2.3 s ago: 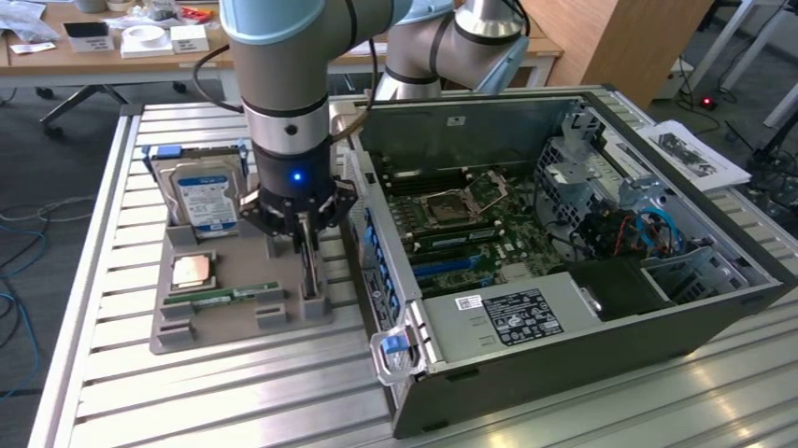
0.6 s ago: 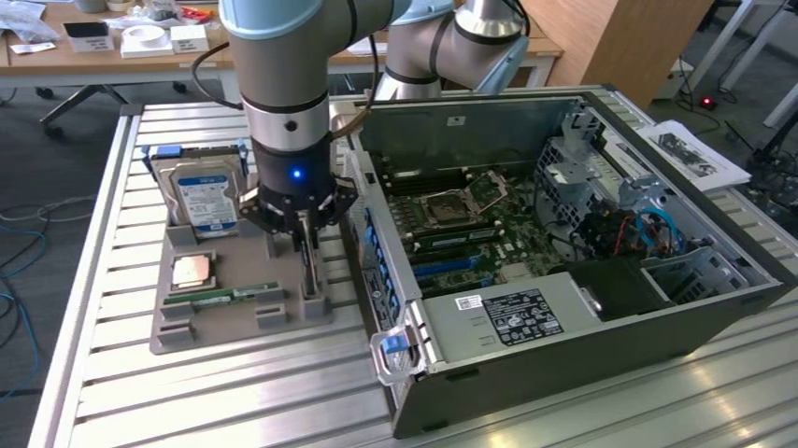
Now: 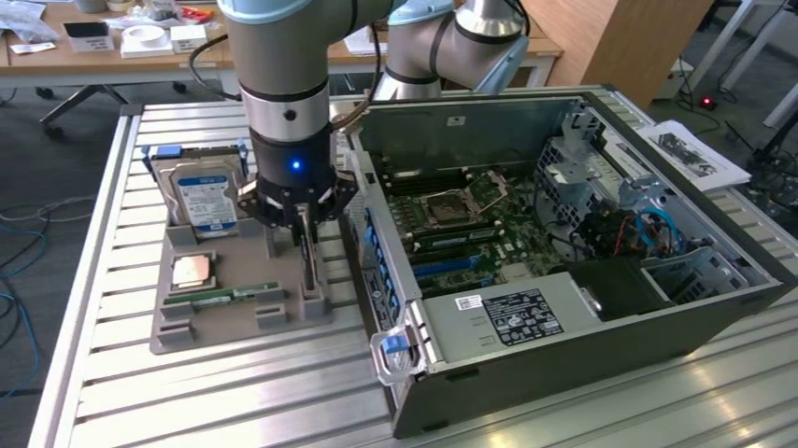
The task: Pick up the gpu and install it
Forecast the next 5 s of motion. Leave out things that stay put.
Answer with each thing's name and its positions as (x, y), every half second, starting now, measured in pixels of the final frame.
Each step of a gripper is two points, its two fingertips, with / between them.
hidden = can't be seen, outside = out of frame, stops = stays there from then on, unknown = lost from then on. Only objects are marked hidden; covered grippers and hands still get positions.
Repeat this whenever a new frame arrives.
graphics card: (307, 246) (306, 239) (305, 231) (304, 221) (303, 206) (302, 190) (300, 175) (299, 160) (298, 145) (297, 131) (299, 130)
gripper: (311, 240)/(298, 242) (311, 233)/(297, 235) (310, 226)/(296, 228) (310, 216)/(295, 218) (309, 203)/(294, 205) (308, 189)/(292, 190) (307, 173)/(291, 175) (306, 156)/(289, 158) (305, 143)/(288, 145) (304, 132)/(287, 134) (304, 128)/(286, 130)

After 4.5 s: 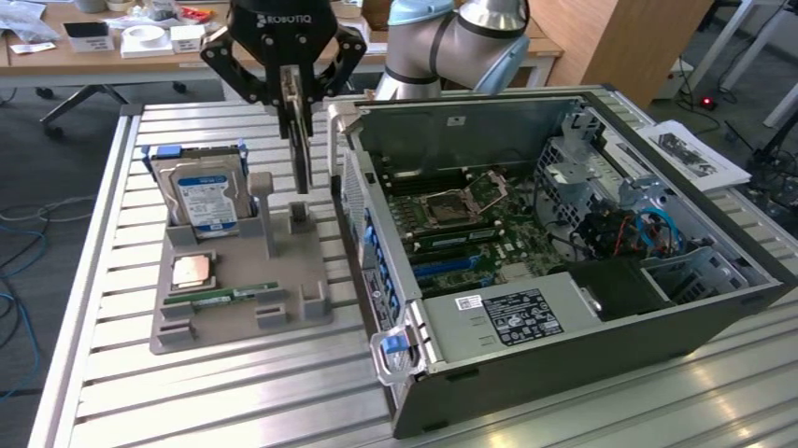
graphics card: (297, 131) (299, 130) (302, 128) (304, 127) (307, 126) (310, 126) (314, 126) (317, 126) (320, 126) stops
gripper: (304, 132)/(287, 134) (304, 128)/(286, 130) (304, 128)/(287, 130) (308, 128)/(291, 129) (312, 127)/(295, 129) (316, 127)/(299, 129) (319, 127)/(302, 128) (322, 127)/(305, 128) (324, 127)/(307, 128) stops

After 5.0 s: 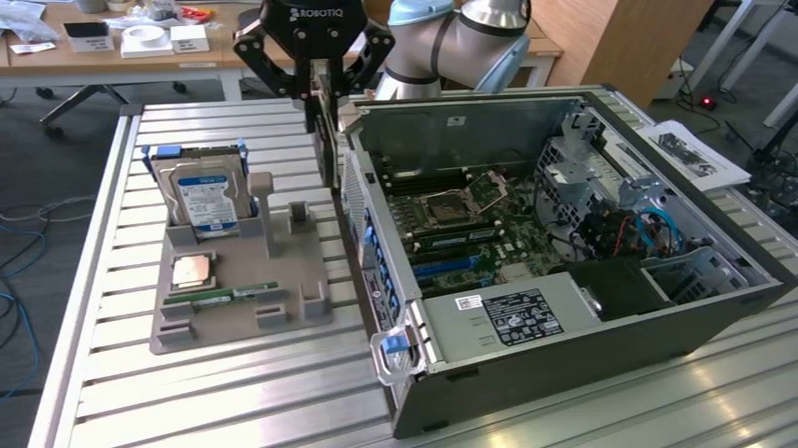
graphics card: (325, 126) (328, 126) (330, 126) (332, 126) (335, 126) (338, 126) (340, 126) (343, 126) (348, 126) (353, 126) (358, 126)
gripper: (329, 126)/(312, 128) (331, 126)/(314, 127) (333, 126)/(316, 127) (335, 126)/(318, 127) (337, 125)/(319, 127) (338, 125)/(321, 127) (342, 125)/(325, 126) (346, 125)/(329, 126) (350, 124)/(333, 126) (355, 124)/(338, 125) (360, 123)/(343, 125)

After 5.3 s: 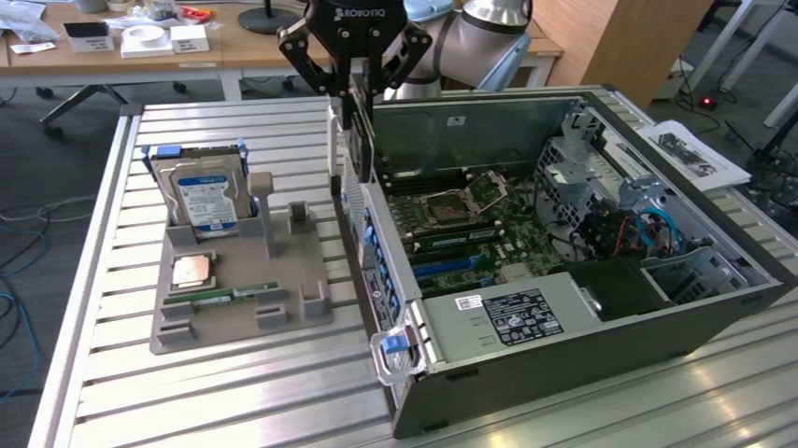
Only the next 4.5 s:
graphics card: (360, 126) (365, 124) (370, 124) (374, 124) (379, 124) (384, 123) (390, 123) (397, 123) (408, 122) (418, 121)
gripper: (363, 123)/(346, 125) (367, 123)/(351, 124) (371, 122)/(354, 124) (374, 122)/(358, 123) (378, 122)/(362, 123) (383, 121)/(367, 122) (388, 121)/(372, 122) (396, 120)/(381, 121) (406, 119)/(390, 121) (417, 118)/(402, 120)

